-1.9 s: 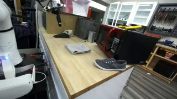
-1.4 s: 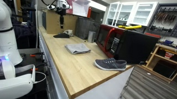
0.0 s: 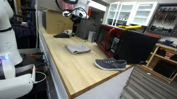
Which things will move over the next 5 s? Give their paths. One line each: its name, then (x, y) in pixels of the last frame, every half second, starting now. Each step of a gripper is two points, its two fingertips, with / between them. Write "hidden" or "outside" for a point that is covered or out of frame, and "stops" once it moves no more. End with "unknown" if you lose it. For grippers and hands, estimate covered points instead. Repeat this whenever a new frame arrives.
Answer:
grey towel: (77, 48) (77, 48) (77, 48) (77, 48) (77, 49) (77, 49) (77, 48) (77, 46) (76, 44) (72, 42) (68, 42)
gripper: (73, 36)/(73, 33) (73, 38)/(73, 34) (76, 45)/(76, 41) (80, 49)/(80, 45) (82, 55)/(81, 50) (81, 53)/(80, 51) (79, 50)/(79, 49) (78, 44)/(77, 44) (74, 39)/(74, 39) (69, 34)/(69, 34) (61, 30)/(61, 29)

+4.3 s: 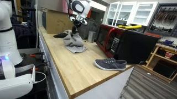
grey towel: (74, 43) (69, 41) (67, 42) (66, 44) stops
gripper: (72, 36)/(72, 36) (65, 32)/(65, 32) (61, 30)/(60, 27) (68, 32)/(69, 27) (74, 36)/(75, 32) (74, 37)/(75, 32) (74, 37)/(75, 32) (75, 39)/(75, 34) (77, 39)/(77, 35) (77, 41)/(76, 36) (77, 43)/(76, 39)

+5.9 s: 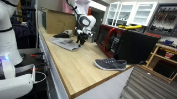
grey towel: (66, 44) (66, 44) (70, 44) (74, 45) (76, 46) stops
gripper: (79, 47)/(77, 43) (79, 47)/(78, 45) (82, 46)/(82, 46) (88, 46)/(88, 46) (91, 46)/(89, 44) (87, 40)/(85, 36) (81, 40)/(78, 35) (82, 39)/(78, 34) (82, 40)/(78, 36) (82, 41)/(78, 36) (83, 41)/(78, 37)

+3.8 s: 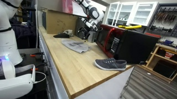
grey towel: (76, 46) (76, 46) (76, 46) (76, 46) (76, 46) (76, 46) (76, 46) (76, 45) (74, 44) (71, 42) (70, 42)
gripper: (82, 39)/(78, 35) (83, 41)/(78, 36) (83, 41)/(77, 37) (85, 42)/(79, 38) (86, 43)/(80, 40) (82, 44)/(79, 41) (79, 41)/(79, 41) (75, 38)/(75, 38) (66, 33)/(66, 33) (59, 29)/(59, 28) (59, 28)/(56, 24)

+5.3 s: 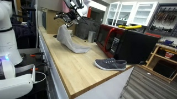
grey towel: (70, 42) (69, 44) (68, 49) (68, 49) (68, 49) (68, 49) (68, 49) (67, 49) (68, 49) (69, 48) (71, 48)
gripper: (61, 27)/(55, 20) (64, 28)/(55, 20) (69, 29)/(61, 23) (81, 34)/(75, 29) (86, 42)/(80, 38) (84, 47)/(79, 43) (83, 49)/(80, 46) (82, 47)/(81, 47) (82, 47)/(81, 47) (83, 46)/(83, 46) (86, 44)/(86, 44)

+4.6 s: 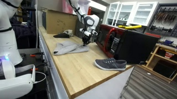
grey towel: (70, 48) (71, 48) (73, 47) stops
gripper: (84, 46)/(83, 46) (87, 43)/(86, 43) (89, 42)/(86, 39) (84, 42)/(81, 37) (80, 44)/(77, 38) (80, 44)/(77, 38) (80, 45)/(78, 40) (79, 47)/(76, 43) (78, 50)/(76, 47) (77, 51)/(76, 51) (78, 52)/(77, 52)

